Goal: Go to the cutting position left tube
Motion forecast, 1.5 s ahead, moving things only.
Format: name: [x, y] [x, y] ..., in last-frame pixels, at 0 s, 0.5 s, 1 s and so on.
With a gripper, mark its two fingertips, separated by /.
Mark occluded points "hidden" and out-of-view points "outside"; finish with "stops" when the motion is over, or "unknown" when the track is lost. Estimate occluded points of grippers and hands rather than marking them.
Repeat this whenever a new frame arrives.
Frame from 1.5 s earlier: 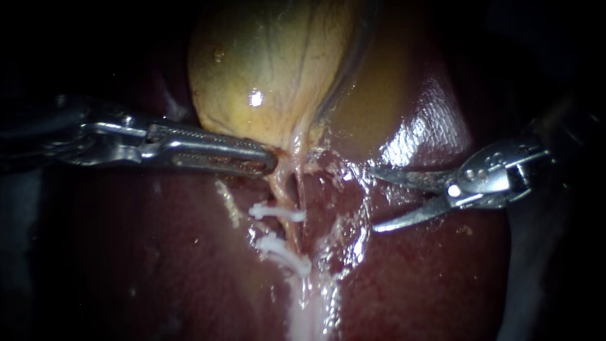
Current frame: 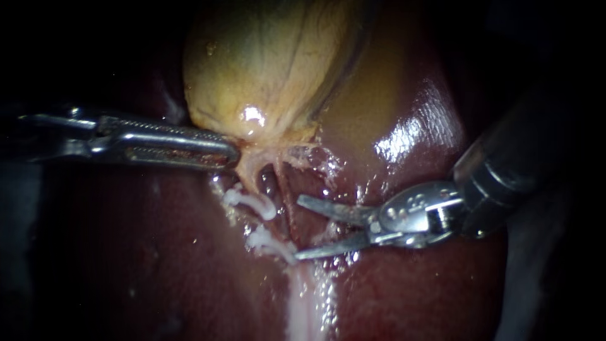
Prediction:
right gripper: [298, 200]/[295, 256] [272, 207]/[268, 262] [247, 208]/[240, 261] [222, 207]/[214, 257]

